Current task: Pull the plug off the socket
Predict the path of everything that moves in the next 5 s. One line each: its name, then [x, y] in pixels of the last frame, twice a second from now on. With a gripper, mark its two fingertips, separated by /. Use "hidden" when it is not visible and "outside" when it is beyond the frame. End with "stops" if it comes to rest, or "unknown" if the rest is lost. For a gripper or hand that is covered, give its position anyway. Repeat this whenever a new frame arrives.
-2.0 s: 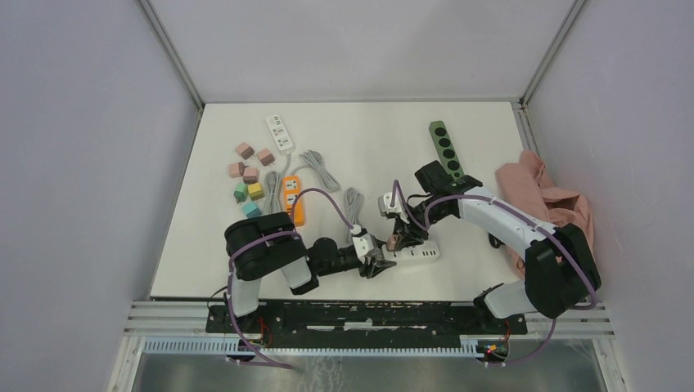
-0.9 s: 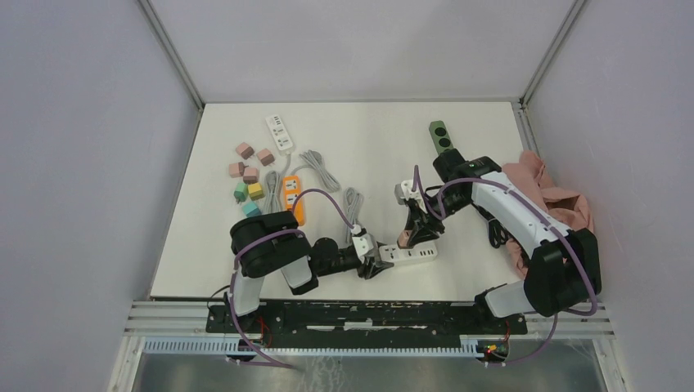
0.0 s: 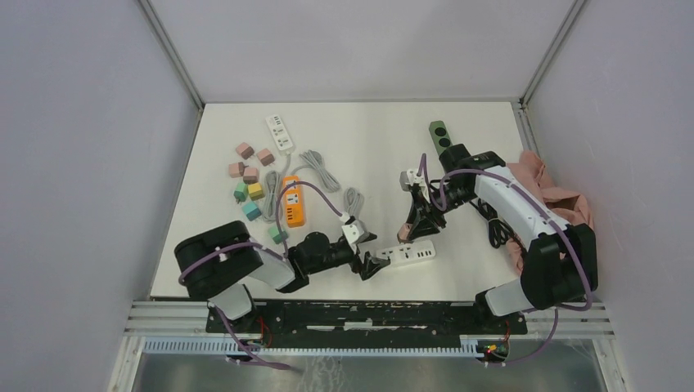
pink plug adapter: [403, 233] [403, 233] [401, 232] [399, 231] [396, 229] [394, 227] [391, 225] [389, 223] [386, 221] stops
robot's left gripper: [378, 237]/[390, 260] [369, 237]/[384, 259] [365, 235]/[381, 256] [361, 230]/[379, 250] [360, 227]/[380, 246] [360, 227]/[380, 246] [360, 227]/[380, 246] [360, 222]/[382, 238] [362, 219]/[386, 234] [367, 218]/[391, 235] [370, 218]/[393, 236]
robot's right gripper: [407, 236]/[404, 229] [407, 237]/[404, 229] [404, 236]/[402, 229] [401, 235]/[400, 229] [398, 230]/[397, 225] [396, 229]/[396, 224] [393, 225]/[393, 221] [389, 221]/[390, 219] [386, 218]/[388, 217] stops

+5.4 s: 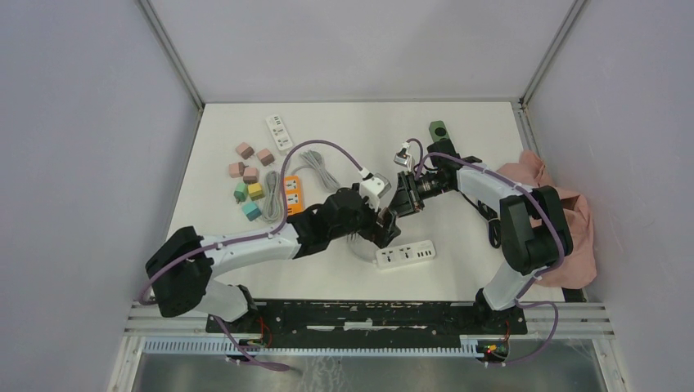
pink plug adapter: [384, 215] [361, 213] [338, 211] hidden hidden hidden hidden hidden hidden hidden hidden
robot's left gripper: [376, 212]/[399, 230] [386, 213]/[396, 221] [364, 226]/[374, 233] [307, 206]/[317, 206] [288, 210]/[298, 204] [276, 213]/[289, 202] [272, 214]/[291, 197] [276, 206]/[296, 188] [285, 199]/[304, 182] [292, 195]/[311, 182] [291, 177]/[313, 173]
robot's right gripper: [384, 216]/[387, 217] [384, 216]/[387, 217] [383, 218]/[391, 219] [386, 220]/[394, 220] [386, 219]/[394, 219] [387, 220]/[395, 219] [388, 219]/[396, 219] [389, 219]/[397, 219] [390, 218]/[398, 217] [392, 216]/[400, 215] [410, 200]/[424, 186]

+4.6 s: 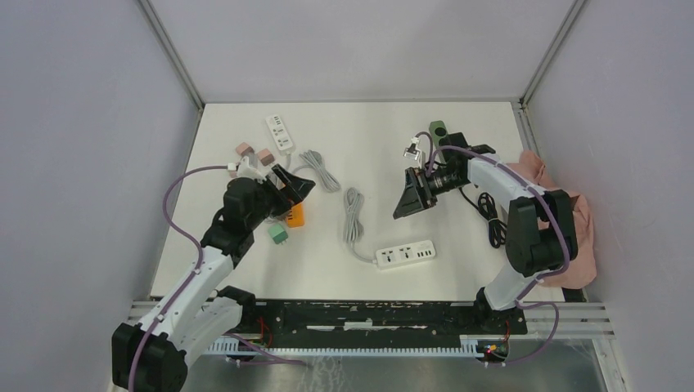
white power strip with grey cord: [406, 254] [407, 246] [408, 238] [409, 229] [410, 221] [411, 212] [412, 204] [413, 195] [414, 187] [416, 178] [417, 170]
robot's left gripper: [293, 194]/[312, 183] [287, 167]/[311, 166] [287, 154]/[311, 161] [290, 156]/[309, 174] [303, 178]/[316, 205] [309, 192]/[321, 222] [302, 191]/[319, 218] [301, 191]/[318, 219] [301, 191]/[318, 219] [300, 191]/[317, 218] [296, 185]/[316, 206]
robot's right gripper: [394, 215]/[402, 213] [417, 187]/[435, 169] [449, 157]/[482, 134] [441, 175]/[468, 145] [431, 240]/[435, 201] [418, 271]/[407, 238] [403, 264]/[398, 241] [397, 237]/[396, 221] [402, 156]/[412, 145] [410, 173]/[434, 159] [436, 158]/[467, 135]

